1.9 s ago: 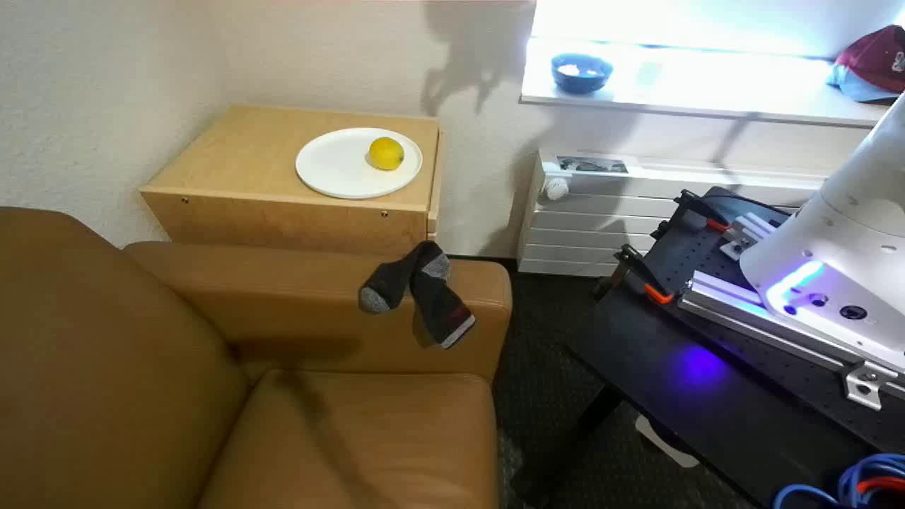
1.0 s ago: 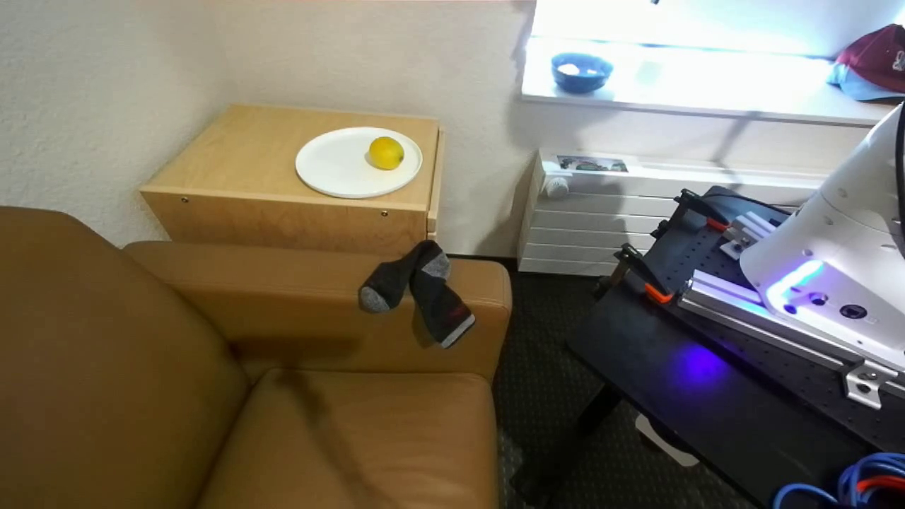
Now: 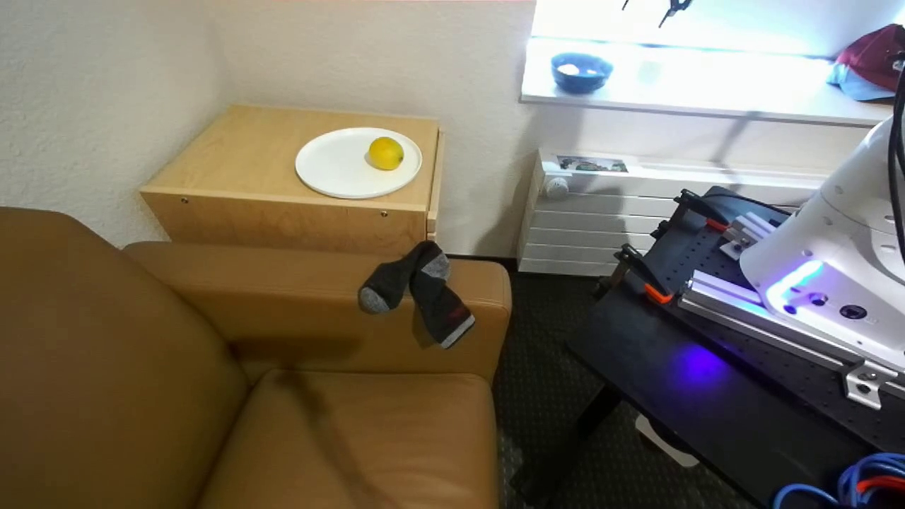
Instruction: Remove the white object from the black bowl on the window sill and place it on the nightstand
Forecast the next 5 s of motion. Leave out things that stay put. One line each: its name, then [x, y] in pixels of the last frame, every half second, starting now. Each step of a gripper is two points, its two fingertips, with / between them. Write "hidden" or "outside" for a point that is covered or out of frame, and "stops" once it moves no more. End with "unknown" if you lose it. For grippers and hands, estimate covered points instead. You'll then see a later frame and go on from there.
small white case: [568, 69] [568, 69] [568, 69] [568, 69] [568, 69] [568, 69] [568, 69] [568, 69] [570, 70] [571, 66] [601, 41]
gripper: [659, 28]/[625, 12] [632, 30]/[607, 11] [609, 42]/[593, 18] [591, 56]/[578, 33] [591, 68]/[578, 46] [579, 78]/[566, 56] [578, 83]/[567, 62] [576, 83]/[566, 65] [575, 82]/[569, 73] [575, 80]/[569, 71] [600, 37]/[590, 28]

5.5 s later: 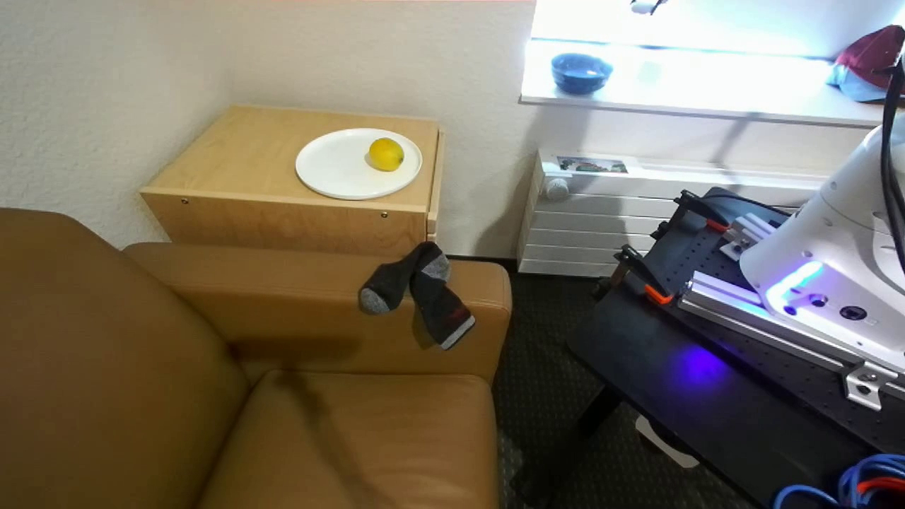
small white case: [641, 9] [629, 15] [549, 28] [504, 44] [466, 61] [458, 66] [419, 79] [411, 86] [411, 102] [408, 112] [409, 121]
gripper: [651, 15]/[634, 7] [640, 22]/[621, 13] [557, 38]/[536, 33] [533, 38]/[512, 33] [474, 63]/[454, 57] [470, 70]/[450, 65] [427, 80]/[407, 73] [420, 87]/[400, 81] [422, 103]/[404, 97] [418, 115]/[400, 108] [419, 125]/[403, 119]

